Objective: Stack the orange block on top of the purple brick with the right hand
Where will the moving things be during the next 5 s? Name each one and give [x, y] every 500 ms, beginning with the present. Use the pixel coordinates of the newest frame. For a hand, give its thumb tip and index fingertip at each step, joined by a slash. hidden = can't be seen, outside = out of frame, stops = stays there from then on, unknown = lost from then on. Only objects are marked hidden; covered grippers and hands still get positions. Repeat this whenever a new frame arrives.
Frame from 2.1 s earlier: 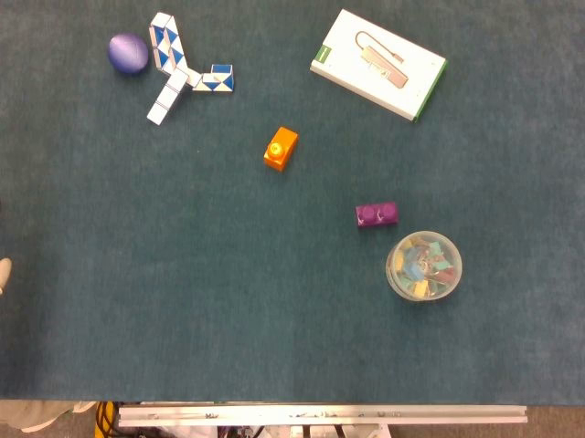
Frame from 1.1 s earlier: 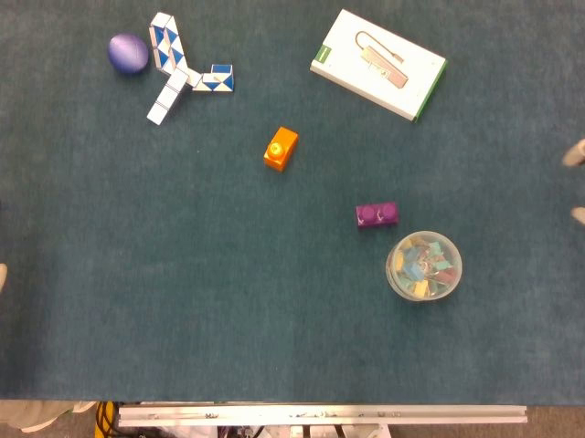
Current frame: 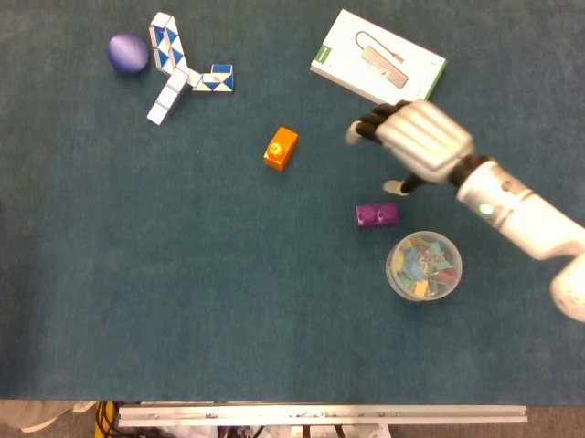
orange block: [281, 149] [281, 149] [281, 149] [281, 149] [281, 150] [291, 153] [320, 150] [364, 155] [413, 171] [417, 175] [417, 175]
right robot hand: [386, 186]/[350, 141] [335, 176]/[294, 133] [308, 172]/[266, 135] [301, 166]/[258, 130] [298, 164]/[260, 133] [304, 165]/[273, 140] [331, 161]/[302, 137] [374, 166]/[347, 142] [421, 181]/[399, 159] [437, 194]/[384, 136] [460, 224]/[394, 167]

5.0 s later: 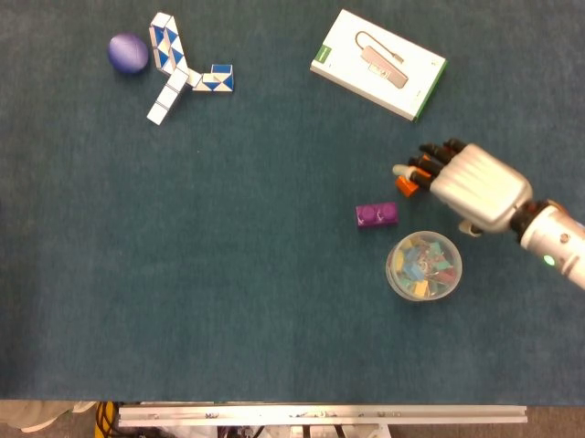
orange block: [417, 175] [417, 175] [417, 175] [417, 175] [417, 175] [417, 175] [417, 175] [417, 175] [417, 176] [416, 179] [408, 194]
clear round tub of binder clips: [424, 266] [424, 266] [412, 271] [372, 286] [349, 294] stops
right robot hand: [462, 226]/[395, 170] [464, 249]/[393, 200] [443, 258]/[371, 216] [402, 271]/[327, 235] [395, 255]/[321, 213] [424, 215]/[364, 168] [437, 196]/[391, 154] [434, 192]/[398, 159] [425, 187]/[400, 164] [424, 189]/[400, 166] [416, 204]/[396, 180]

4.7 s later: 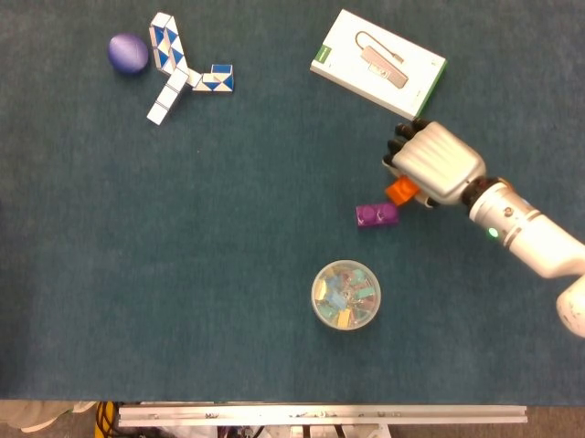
orange block: [409, 186] [407, 199] [405, 211] [397, 219] [390, 213] [385, 206] stops
right robot hand: [417, 196]/[394, 172] [415, 209]/[397, 185] [412, 222]/[396, 196] [404, 230]/[388, 204] [393, 226]/[379, 200] [388, 220]/[374, 193] stops

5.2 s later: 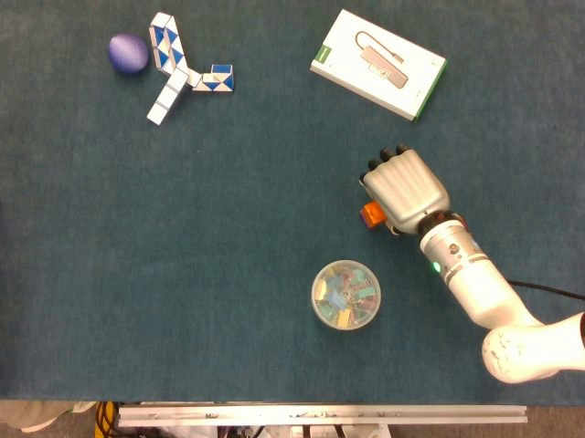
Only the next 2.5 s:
right robot hand: [388, 222]/[372, 196] [388, 222]/[373, 196] [388, 222]/[373, 197] [389, 223]/[369, 192] [407, 216]/[375, 160] [433, 198]/[401, 133]

